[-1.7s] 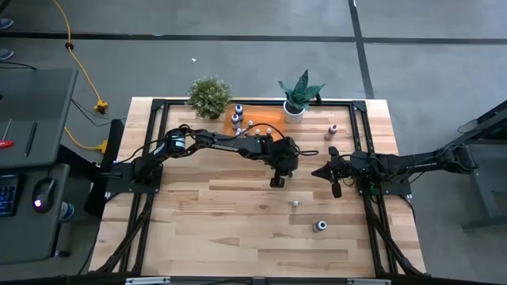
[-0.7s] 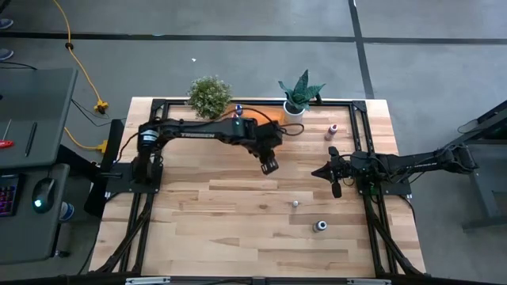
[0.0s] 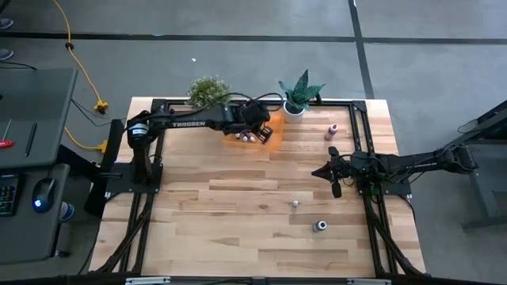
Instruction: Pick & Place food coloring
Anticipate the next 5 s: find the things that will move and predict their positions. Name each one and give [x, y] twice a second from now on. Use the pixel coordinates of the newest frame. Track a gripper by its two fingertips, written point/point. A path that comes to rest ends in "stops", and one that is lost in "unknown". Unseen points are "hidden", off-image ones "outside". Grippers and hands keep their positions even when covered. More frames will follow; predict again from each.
robot's left gripper: [257, 119]/[258, 120] [253, 127]/[254, 127] [253, 130]/[254, 130] [256, 134]/[258, 135] [257, 136]/[259, 137] [257, 134]/[261, 138] [260, 128]/[264, 132] [257, 123]/[261, 128] [269, 169]/[269, 175] [272, 188]/[269, 199] [285, 199]/[279, 212]

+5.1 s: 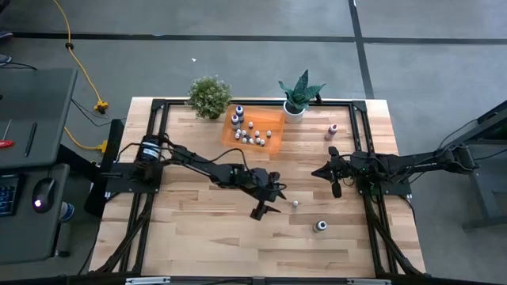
robot's left gripper: [286, 200]/[281, 213] [297, 196]/[293, 208] stops

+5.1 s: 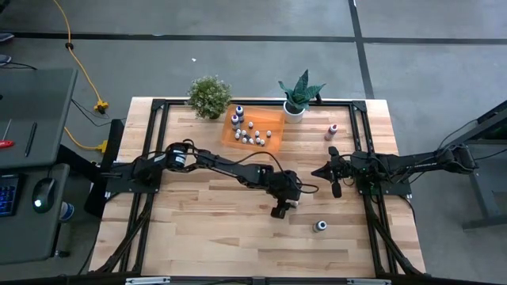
robot's left gripper: [298, 199]/[296, 208] [298, 199]/[296, 208] [297, 203]/[296, 207] [299, 203]/[298, 206] [286, 190]/[286, 193] [267, 171]/[267, 173] [266, 134]/[267, 136] [269, 112]/[271, 113] [270, 107]/[273, 108] [266, 115]/[268, 116] [260, 118]/[262, 119]

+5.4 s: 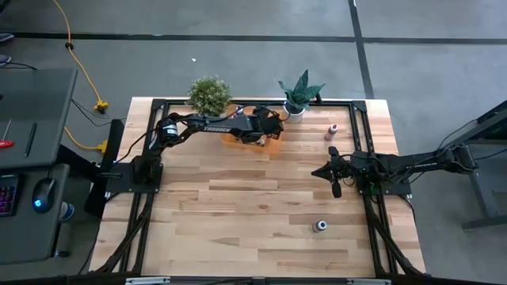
robot's left gripper: [261, 120]/[263, 121] [262, 122]/[267, 123] [262, 119]/[267, 121] [272, 111]/[277, 114] [288, 138]/[289, 144] [281, 190]/[279, 196] [283, 197]/[281, 203] [305, 208]/[301, 216] [323, 215]/[315, 233] [327, 213]/[322, 231] [326, 216]/[321, 233]

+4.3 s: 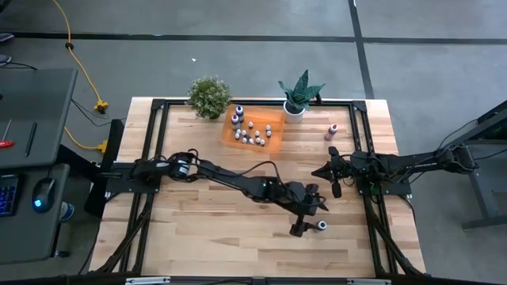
robot's left gripper: [328, 212]/[322, 230] [326, 214]/[321, 232] [326, 217]/[321, 234] [326, 217]/[321, 235] [327, 216]/[322, 233] [326, 219]/[322, 233] stops

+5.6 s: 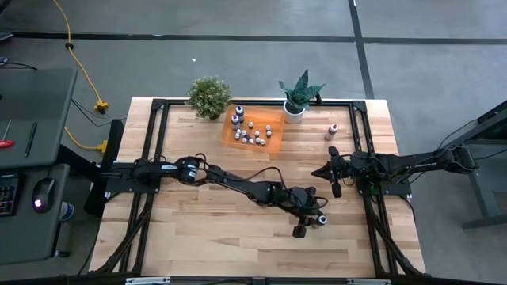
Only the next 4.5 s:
large dark food coloring bottle: [319, 221] [317, 202] [314, 192] [304, 172] [289, 146] hidden hidden hidden hidden hidden
robot's left gripper: [325, 218]/[324, 224] [324, 200]/[325, 205] [318, 185]/[320, 189] [311, 168]/[313, 172] [284, 124]/[288, 128] [268, 104]/[272, 106] [263, 101]/[268, 103] [265, 105]/[270, 107] [268, 108]/[273, 110] [264, 107]/[268, 109]

